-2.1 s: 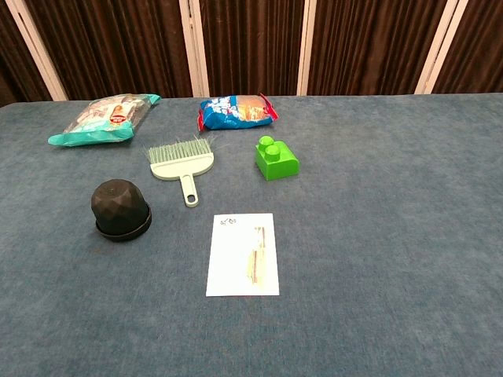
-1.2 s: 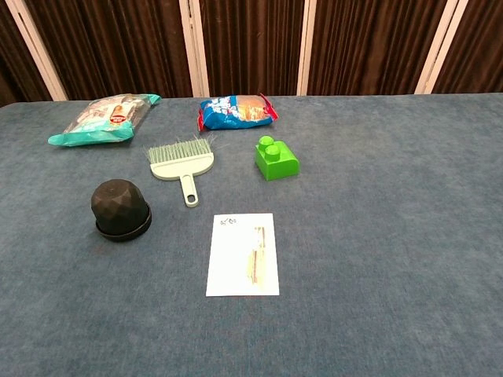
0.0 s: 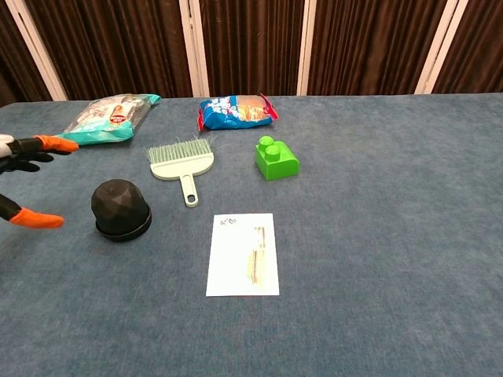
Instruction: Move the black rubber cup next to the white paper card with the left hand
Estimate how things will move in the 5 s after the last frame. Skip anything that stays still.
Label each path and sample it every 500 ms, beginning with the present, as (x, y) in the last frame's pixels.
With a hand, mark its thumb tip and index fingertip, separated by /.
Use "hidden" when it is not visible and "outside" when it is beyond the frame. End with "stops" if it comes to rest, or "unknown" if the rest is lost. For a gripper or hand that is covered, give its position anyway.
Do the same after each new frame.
black faceted cup: (119, 207) (119, 207) (121, 206) (123, 207) (120, 213) (119, 214) (119, 214) (119, 213) (123, 210) (119, 194) (117, 154)
round black dice tray: (124, 220) (124, 220) (125, 219) (127, 220) (125, 226) (124, 227) (124, 227) (125, 227) (127, 224) (124, 208) (124, 168)
left robot hand: (62, 221)/(78, 147) (109, 239)/(119, 169) (128, 246)/(134, 176) (132, 246)/(138, 176) (123, 242)/(130, 173) (114, 240)/(122, 168) (113, 252)/(123, 180) (119, 249)/(127, 181) (124, 245)/(132, 180) (121, 229)/(128, 167) (123, 191)/(118, 126)

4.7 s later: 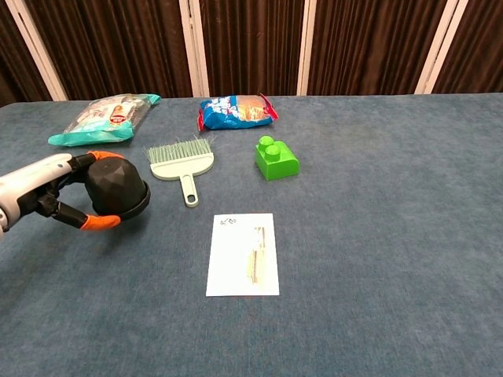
black faceted cup: (115, 185) (119, 133) (111, 110) (118, 87) (117, 93) (105, 98) (109, 29) (115, 134) (122, 192) (123, 206) (127, 201)
round black dice tray: (121, 199) (127, 148) (120, 127) (127, 104) (126, 110) (114, 114) (119, 45) (122, 149) (126, 205) (127, 220) (130, 219)
left robot hand: (119, 220)/(124, 159) (126, 171)/(114, 104) (117, 151)/(102, 78) (125, 129)/(104, 52) (125, 134)/(103, 60) (111, 139)/(94, 73) (114, 74)/(93, 14) (119, 172)/(106, 101) (124, 225)/(120, 165) (122, 234)/(122, 179) (120, 224)/(123, 172)

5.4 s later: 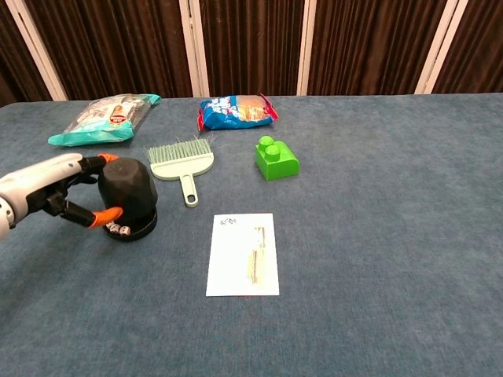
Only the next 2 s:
black faceted cup: (127, 189) (173, 162) (201, 199) (197, 219) (196, 221)
left robot hand: (122, 210)/(121, 159) (168, 186)/(162, 133) (194, 220)/(195, 169) (190, 242)/(200, 185) (165, 232)/(180, 152)

